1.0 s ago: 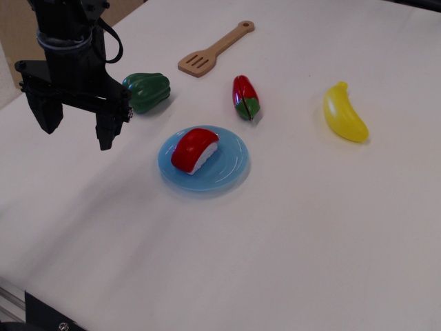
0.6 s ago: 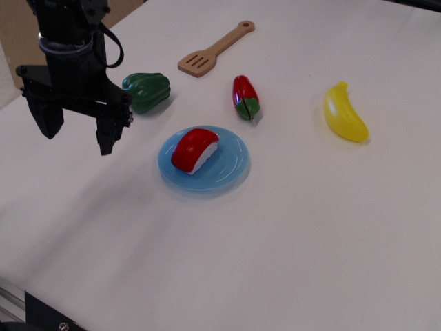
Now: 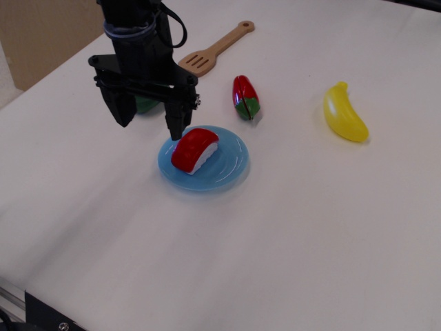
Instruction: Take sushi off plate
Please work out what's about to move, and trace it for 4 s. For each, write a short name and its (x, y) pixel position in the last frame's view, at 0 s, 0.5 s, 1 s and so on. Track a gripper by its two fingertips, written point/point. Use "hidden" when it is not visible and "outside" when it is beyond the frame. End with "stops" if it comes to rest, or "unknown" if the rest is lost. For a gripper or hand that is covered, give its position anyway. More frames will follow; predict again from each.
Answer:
red and white toy sushi: (195, 150) (195, 150) (195, 150) (188, 148) (158, 135) (127, 134) (121, 138) stops
black robot gripper: (124, 126)/(176, 139) (160, 142)/(208, 158) (170, 149)/(216, 165) (170, 150)/(204, 162) (141, 138)/(177, 149) (108, 139)/(146, 147) (99, 143)/(141, 150) (98, 140)/(144, 147) (101, 114)/(155, 123)

